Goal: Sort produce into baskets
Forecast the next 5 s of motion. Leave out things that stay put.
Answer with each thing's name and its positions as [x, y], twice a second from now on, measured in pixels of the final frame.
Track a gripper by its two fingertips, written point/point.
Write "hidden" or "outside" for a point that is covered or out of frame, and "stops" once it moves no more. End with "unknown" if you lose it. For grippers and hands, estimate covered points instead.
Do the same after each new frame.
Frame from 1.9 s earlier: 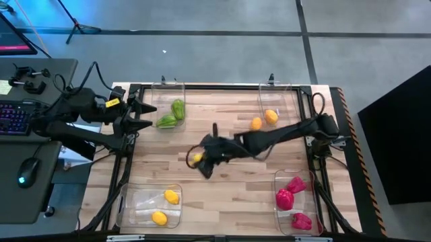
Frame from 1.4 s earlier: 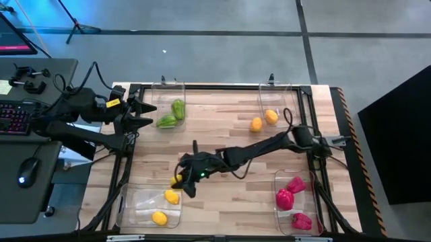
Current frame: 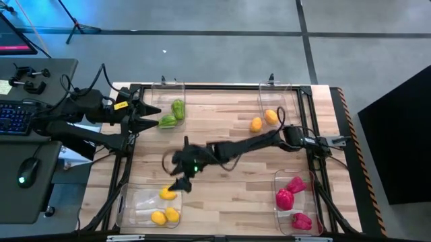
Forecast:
orange mango: [256, 124] [256, 124] [256, 124] [256, 124] [256, 124] hidden hidden hidden hidden [244, 121] [243, 121]
robot's left gripper: [161, 111]/[159, 123] [161, 112]/[159, 123] [161, 112]/[160, 124] [162, 112]/[161, 123] [170, 106]/[174, 121] [176, 101]/[186, 113] [173, 91]/[185, 104] [171, 87]/[183, 99] stops
robot's right gripper: [168, 189]/[170, 176] [182, 160]/[187, 144] [210, 162]/[216, 146] [236, 152]/[246, 140] [243, 121]/[257, 114] [235, 126]/[250, 121] [242, 129]/[257, 126] [243, 127]/[259, 124] [237, 136]/[252, 131] [239, 132]/[251, 123] [244, 130]/[251, 118]

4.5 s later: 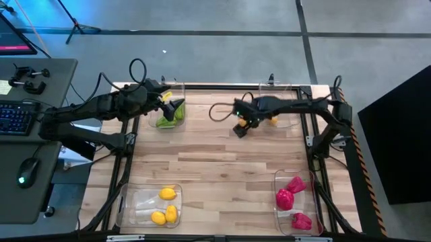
orange mango: [244, 121] [243, 121] [242, 121] [231, 125] [203, 152] [182, 181] [168, 189] [167, 204] [164, 205] stops
robot's left gripper: [171, 86]/[183, 99] [172, 88]/[184, 101] [172, 88]/[183, 101] [151, 79]/[161, 90] [151, 84]/[158, 92] [159, 95]/[164, 106] [160, 95]/[166, 106] [160, 95]/[165, 106] [159, 94]/[164, 106] [163, 95]/[170, 106] [174, 101]/[183, 111]
robot's right gripper: [239, 132]/[251, 123] [244, 130]/[251, 118] [243, 132]/[249, 120] [237, 124]/[240, 119] [201, 164]/[202, 158] [180, 191]/[181, 183] [169, 193]/[171, 184] [167, 202]/[169, 189] [174, 172]/[177, 158] [217, 155]/[221, 139] [237, 146]/[234, 131]

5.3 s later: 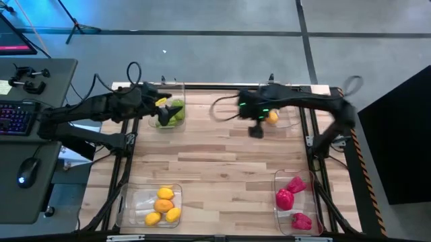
orange mango: [271, 117] [271, 117] [271, 118] [272, 118] [273, 117] [267, 104] [230, 132] [190, 180] [175, 199] [172, 205] [172, 205]
robot's left gripper: [173, 97]/[183, 108] [166, 86]/[178, 100] [168, 89]/[179, 102] [169, 91]/[180, 102] [170, 93]/[180, 105] [167, 90]/[177, 103] [164, 88]/[172, 96] [169, 109]/[170, 120] [168, 111]/[168, 124] [168, 113]/[167, 126] [170, 115]/[169, 130]
robot's right gripper: [249, 133]/[250, 118] [268, 114]/[280, 106] [268, 117]/[277, 107] [267, 119]/[275, 110] [269, 117]/[274, 112] [271, 101]/[274, 98] [230, 124]/[231, 120] [191, 182]/[191, 178] [167, 198]/[168, 193] [165, 204]/[166, 193] [187, 189]/[188, 172]

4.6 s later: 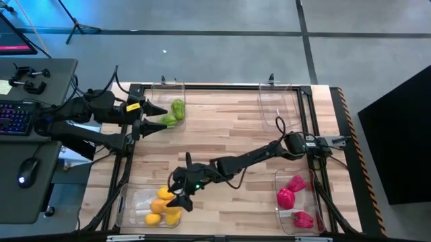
robot's left gripper: [167, 113]/[167, 126] [172, 116]/[170, 132] [171, 124]/[169, 136] [172, 131]/[170, 141] stops
robot's right gripper: [166, 204]/[167, 192] [197, 181]/[198, 164] [228, 161]/[232, 147] [241, 159]/[244, 150] [253, 144]/[247, 137] [262, 142]/[257, 131] [258, 150]/[258, 140] [267, 150]/[265, 140] [276, 147]/[271, 134] [270, 145]/[270, 129] [271, 144]/[270, 129]

